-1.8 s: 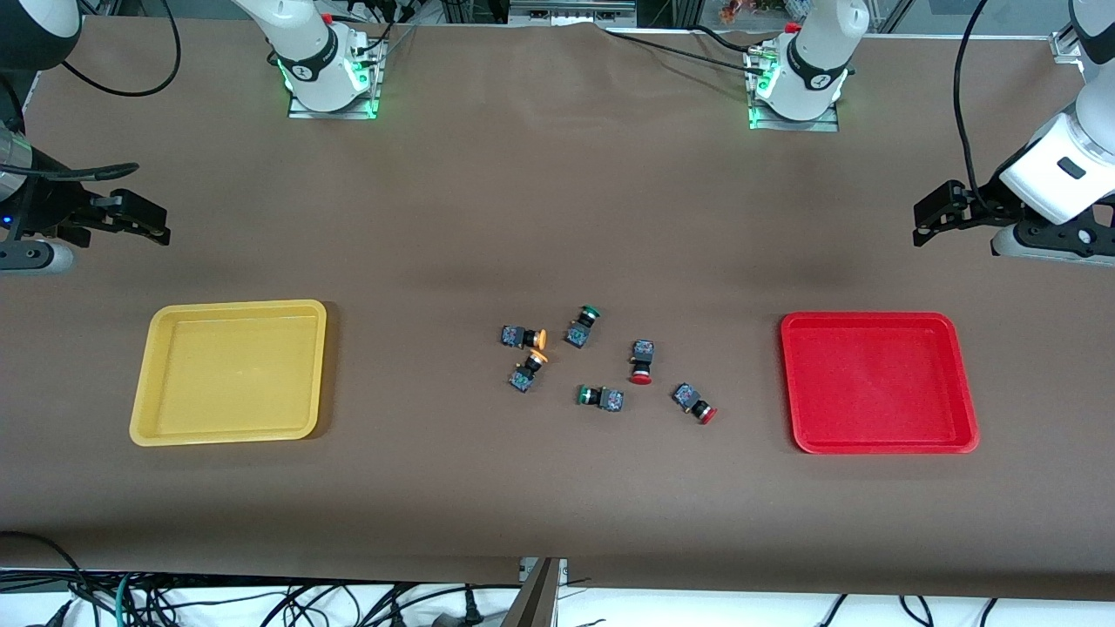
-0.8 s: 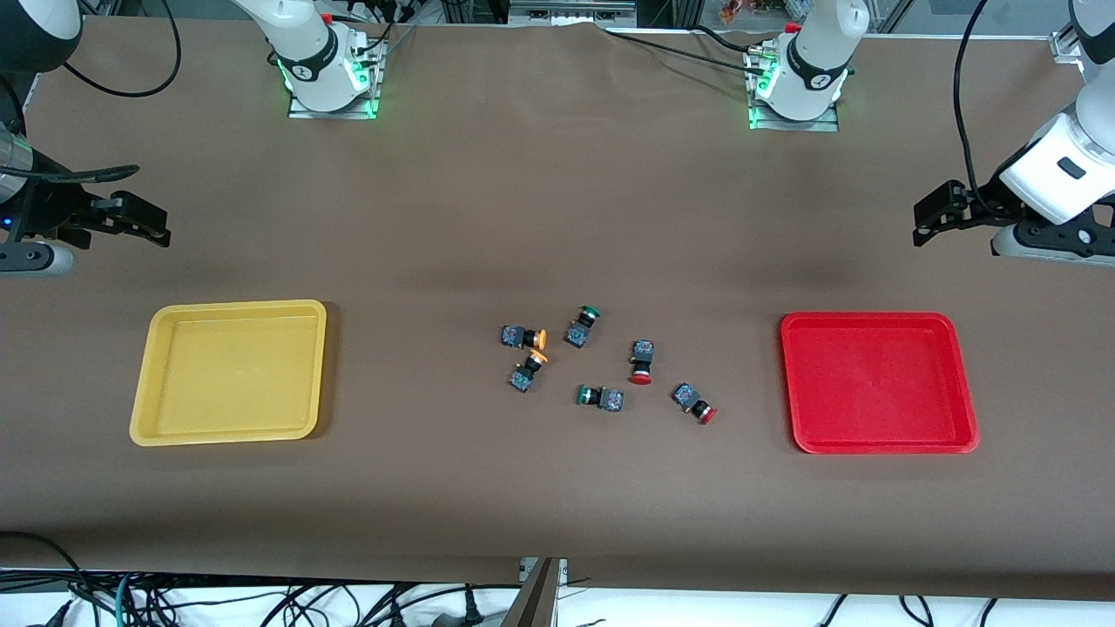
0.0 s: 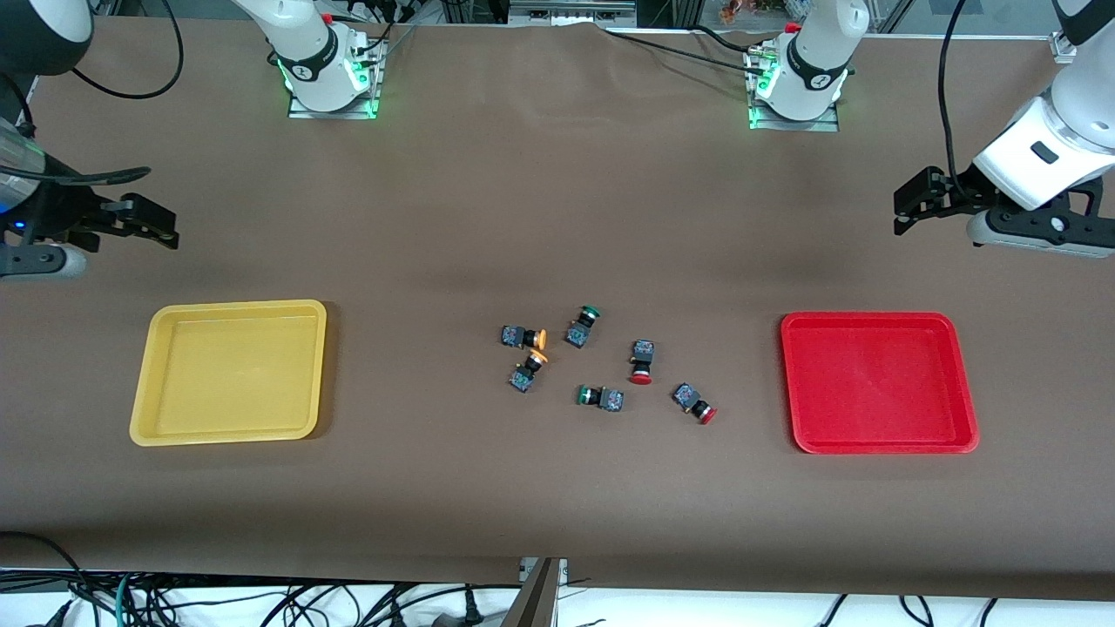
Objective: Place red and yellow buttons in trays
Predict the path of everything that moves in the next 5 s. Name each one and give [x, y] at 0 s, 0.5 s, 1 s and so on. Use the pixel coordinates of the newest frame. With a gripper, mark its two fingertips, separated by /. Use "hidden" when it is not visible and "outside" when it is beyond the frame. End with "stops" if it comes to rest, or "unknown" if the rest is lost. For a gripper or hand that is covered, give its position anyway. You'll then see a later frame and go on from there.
red push button: [641, 362] [641, 362] [641, 362] [641, 362] [641, 362] [641, 362] hidden hidden hidden [678, 375] [768, 379]
robot's left gripper: [899, 229]/[972, 239] [841, 226]/[912, 237] [706, 250]/[768, 252] [638, 273]/[697, 272] [632, 320]/[686, 317] [628, 351]/[677, 350] [629, 359]/[676, 358] [624, 357]/[669, 355] [635, 358]/[655, 357] [658, 370]/[680, 367] [717, 370]/[740, 367]
robot's right gripper: [100, 246]/[173, 243] [190, 261]/[258, 251] [264, 296]/[324, 281] [335, 302]/[393, 296] [403, 305]/[457, 301] [448, 316]/[499, 308] [478, 340]/[520, 318] [481, 355]/[515, 323] [488, 359]/[516, 323] [499, 351]/[525, 315] [500, 354]/[526, 318]

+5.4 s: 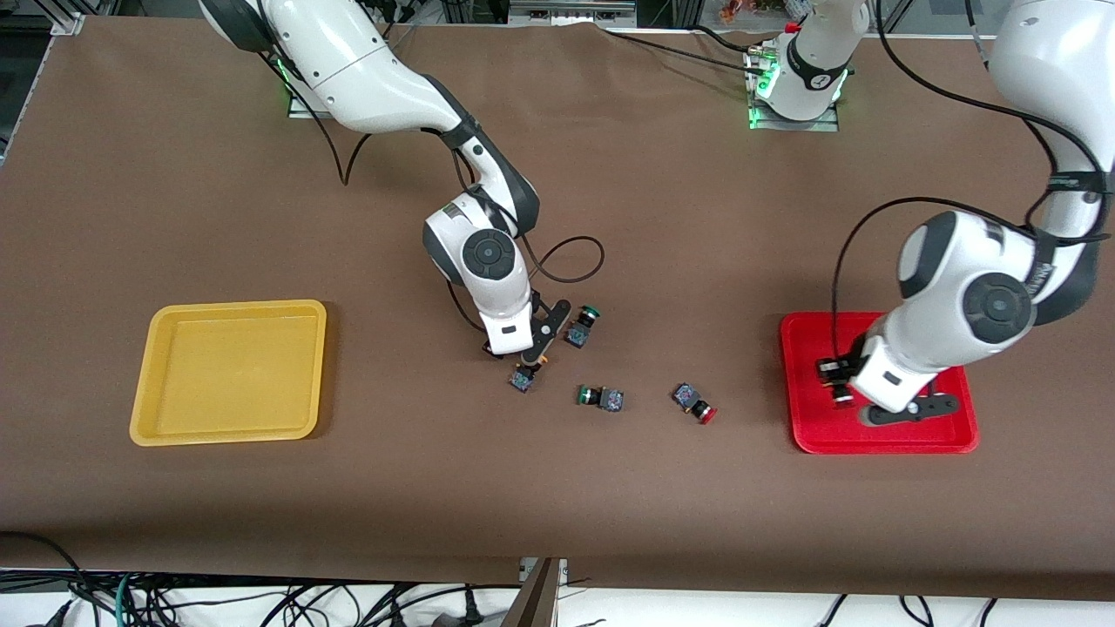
yellow push button: hidden hidden hidden [261, 396] [203, 384] [195, 380] [200, 379] [203, 377] [204, 374] hidden [204, 374]
robot's left gripper: [821, 376]/[843, 373] [834, 374]/[855, 372] [814, 365]/[834, 365] [818, 374]/[859, 374] [828, 384]/[882, 383] [750, 377]/[800, 367] [692, 391]/[728, 359] [688, 406]/[716, 371] [679, 413]/[707, 379] [684, 407]/[696, 392] [695, 411]/[708, 396]
robot's right gripper: [506, 351]/[524, 327] [509, 353]/[522, 336] [408, 368]/[427, 353] [241, 397]/[264, 388] [185, 379]/[207, 376] [178, 376]/[199, 373] [186, 376]/[206, 374] [192, 372]/[213, 372] [184, 379]/[230, 373] [249, 384]/[298, 380] [370, 360]/[416, 375]

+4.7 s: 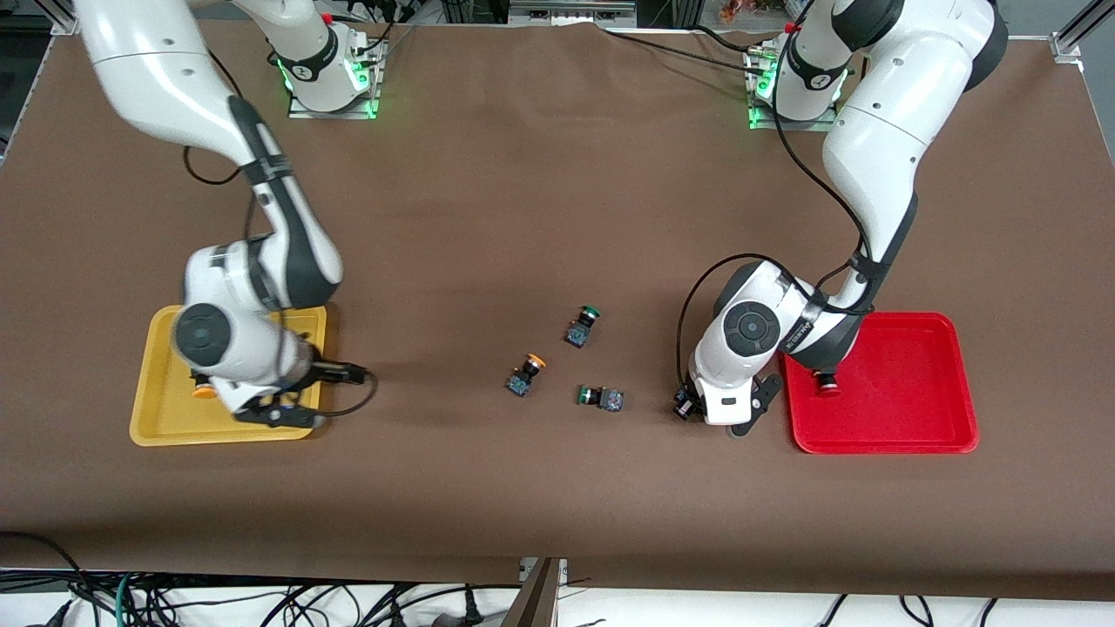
yellow push button: [524, 374] [524, 374] [524, 374] [524, 374] [519, 376] [511, 379] [442, 384] [347, 377] [276, 370] [265, 366] [264, 368]
red push button: [693, 404] [729, 411] [813, 395] [897, 376] [911, 369] [902, 367] [897, 370] stops
robot's left gripper: [684, 407]/[696, 392] [721, 408]/[736, 393] [800, 396]/[820, 384] [898, 372]/[921, 372] [897, 365]/[919, 369] [890, 361]/[911, 364] [886, 367]/[927, 372] [919, 377]/[973, 379] [956, 339]/[1019, 338] [976, 302]/[1044, 303] [983, 274]/[1056, 278]
robot's right gripper: [307, 374]/[354, 379] [409, 360]/[452, 379] [479, 360]/[519, 381] [497, 372]/[535, 394] [502, 375]/[534, 393] [505, 386]/[522, 395] [425, 399]/[446, 405] [335, 390]/[358, 391] [260, 380]/[283, 379] stops

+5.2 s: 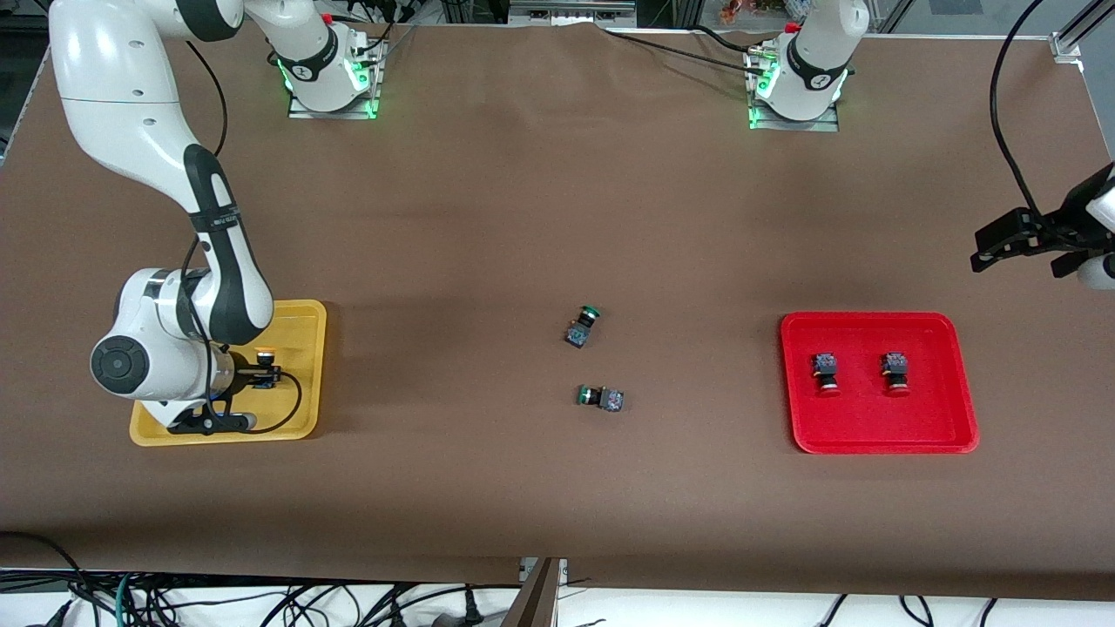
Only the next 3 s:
robot's left gripper: [976, 265]/[1050, 270] [964, 260]/[1038, 265] [954, 254]/[1027, 259] stops
robot's right gripper: [253, 378]/[273, 377] [238, 383]/[272, 381] [190, 379]/[242, 374] [151, 339]/[210, 331] [134, 304]/[198, 298] [109, 259]/[177, 250] [55, 209]/[130, 202]

